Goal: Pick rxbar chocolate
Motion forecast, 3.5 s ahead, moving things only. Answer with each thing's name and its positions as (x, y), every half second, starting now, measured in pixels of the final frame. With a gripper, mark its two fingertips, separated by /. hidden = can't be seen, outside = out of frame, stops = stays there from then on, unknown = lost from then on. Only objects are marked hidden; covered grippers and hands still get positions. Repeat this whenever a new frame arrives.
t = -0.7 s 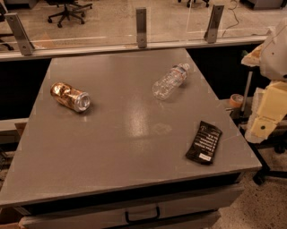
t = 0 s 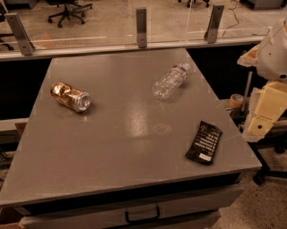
black rxbar chocolate bar: (204, 143) (204, 143) (204, 143) (204, 143) (204, 142) (202, 139) (198, 131) (183, 112)
robot gripper: (238, 62)/(248, 140) (207, 79)/(233, 150) (189, 95)/(227, 161) (182, 110)/(220, 169) (184, 126)/(210, 165) (186, 135)/(201, 158) (183, 130)/(192, 145) (168, 111)/(178, 126)

